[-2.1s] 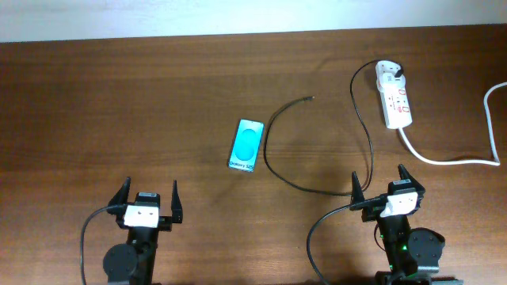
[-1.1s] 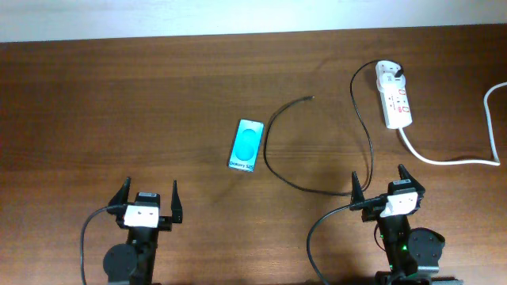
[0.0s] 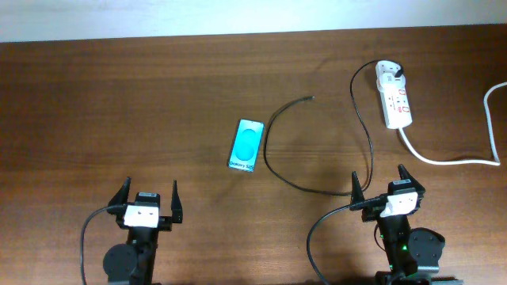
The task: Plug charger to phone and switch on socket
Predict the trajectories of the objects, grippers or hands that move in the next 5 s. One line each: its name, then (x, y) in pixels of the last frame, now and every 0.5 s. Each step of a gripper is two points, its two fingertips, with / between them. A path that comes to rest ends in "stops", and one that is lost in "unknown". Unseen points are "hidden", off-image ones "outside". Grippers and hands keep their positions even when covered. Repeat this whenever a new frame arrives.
robot's left gripper: (130, 179)/(174, 182) (132, 178)/(176, 182) (132, 180)/(177, 187) (119, 184)/(170, 192) (120, 149)/(170, 161) (175, 115)/(211, 132) (209, 112)/(245, 124) (219, 132)/(252, 140) (227, 140)/(259, 149) (228, 139)/(260, 148) (236, 143)/(266, 156)

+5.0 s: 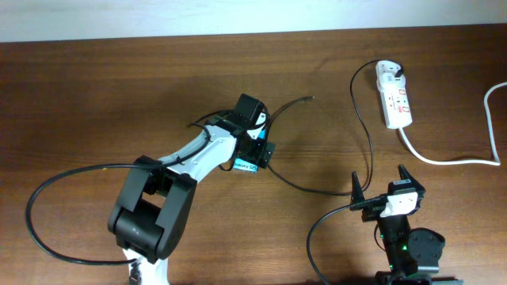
phone with blue screen: (250, 146) (250, 145) (248, 145) (247, 144) (246, 143) (244, 141) (240, 135) (242, 131) (243, 126) (232, 116) (230, 108)
robot's left gripper: (236, 143)/(266, 156) (232, 141)/(262, 154) (234, 142)/(260, 152) (236, 142)/(260, 150) (237, 140)/(260, 147) (231, 142)/(255, 145) (227, 135)/(253, 136) (225, 125)/(252, 124) (231, 129)/(258, 124) (221, 118)/(249, 111) (217, 109)/(245, 101)
robot's right gripper: (355, 173)/(398, 167) (355, 173)/(398, 167) (355, 173)/(398, 167) (355, 173)/(398, 167) (355, 173)/(398, 167) (355, 173)/(398, 167) (355, 173)/(398, 167) (355, 173)/(398, 167) (355, 173)/(398, 167) (326, 192)/(340, 185) (325, 196)/(329, 195)

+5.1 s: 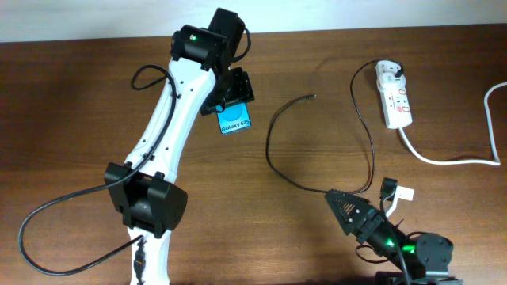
robot's right gripper: (328, 194)/(331, 192) (341, 160)/(369, 174) (326, 154)/(349, 158) (284, 153)/(303, 160) (247, 138)/(263, 144) (253, 122)/(266, 129) (244, 112)/(258, 120) (245, 112)/(257, 119) (240, 112)/(251, 118) (238, 113)/(242, 115) (240, 114)/(240, 114)

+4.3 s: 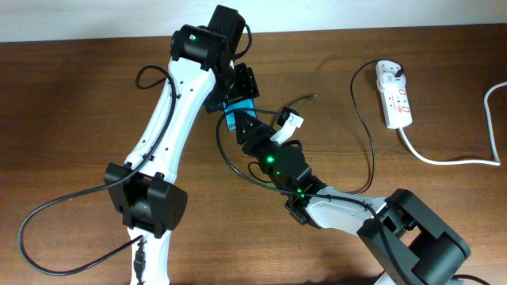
phone with blue screen: (237, 103) (235, 104) (234, 106) (234, 110) (238, 112) (247, 116) (250, 132) (261, 130) (265, 129) (263, 128) (239, 124)
robot's left gripper: (225, 106)/(252, 96) (225, 105)/(252, 96) (224, 106)/(251, 96) (220, 107)/(251, 96) (220, 106)/(251, 95) (193, 102)/(227, 91) (192, 91)/(228, 81) (120, 103)/(167, 90) (158, 156)/(190, 135) (182, 161)/(191, 138) (186, 146)/(189, 127)
robot's right gripper: (238, 112)/(246, 116) (240, 114)/(241, 114) (239, 114)/(239, 115) (239, 116)/(239, 116) (246, 121)/(246, 121) (261, 121)/(261, 121) (268, 137)/(268, 137) (275, 138)/(275, 138) (276, 140)/(276, 140) (283, 135)/(284, 135) (256, 128)/(256, 128)

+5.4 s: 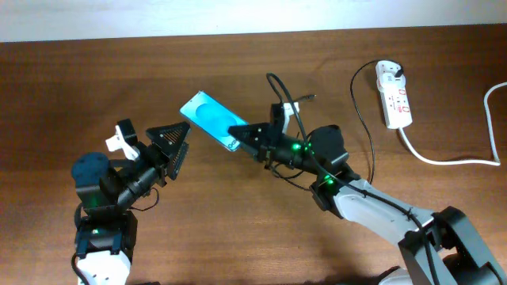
phone with blue screen: (214, 121) (196, 138) (192, 141) (190, 144) (192, 145) (195, 148) (193, 155) stops
robot's left gripper: (185, 144)/(186, 124) (181, 140)/(180, 123) (189, 136)/(189, 128) (190, 134)/(189, 132) (191, 136)/(191, 134) (193, 137)/(193, 136) (190, 142)/(190, 141) (191, 148)/(190, 147) stops
robot's right gripper: (230, 131)/(230, 132) (210, 150)/(210, 150) (210, 150)/(210, 150) (209, 154)/(209, 154) (215, 152)/(218, 159) (251, 147)/(267, 163) (274, 170)/(300, 185) (288, 103)/(319, 115) (286, 94)/(304, 109) (291, 97)/(298, 106) (294, 106)/(295, 106)

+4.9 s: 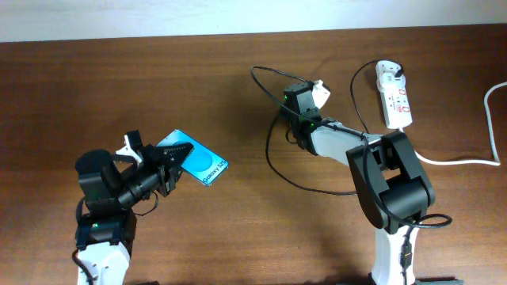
black charger cable: (330, 132) (330, 132) (330, 132) (337, 134) (337, 134) (338, 134) (355, 142) (369, 148) stops
robot's right gripper: (293, 104)/(294, 105) (288, 90)/(309, 103) (289, 88)/(308, 105) (299, 104)/(300, 104) (295, 92)/(299, 93) (304, 99)/(315, 106) (308, 99)/(308, 99) (299, 132)/(300, 132) (274, 126)/(302, 121) (303, 105)/(344, 101) (308, 114)/(348, 117)

